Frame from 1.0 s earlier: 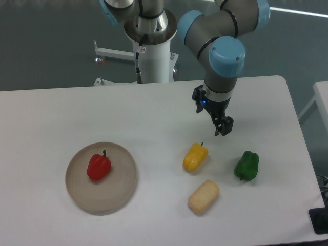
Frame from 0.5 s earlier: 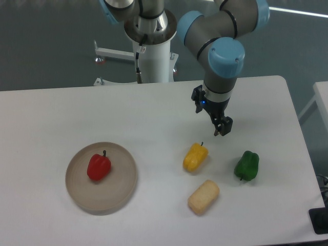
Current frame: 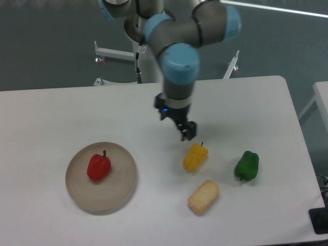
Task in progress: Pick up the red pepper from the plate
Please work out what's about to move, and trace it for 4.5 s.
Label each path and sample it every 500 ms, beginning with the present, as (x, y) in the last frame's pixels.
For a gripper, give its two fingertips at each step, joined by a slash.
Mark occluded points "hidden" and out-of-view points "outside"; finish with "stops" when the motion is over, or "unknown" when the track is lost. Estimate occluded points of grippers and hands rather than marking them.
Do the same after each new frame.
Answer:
red bell pepper: (99, 167) (99, 167) (99, 167) (100, 166) (107, 162) (127, 149) (176, 129) (214, 115) (224, 110) (224, 111)
gripper: (185, 138)/(166, 119) (141, 153)/(118, 138) (115, 171)/(92, 157) (110, 175)/(88, 161) (100, 169)/(95, 165) (132, 150)/(126, 147) (179, 128)/(173, 124) (219, 119)/(214, 114) (229, 114)/(224, 108) (227, 117)/(222, 111)

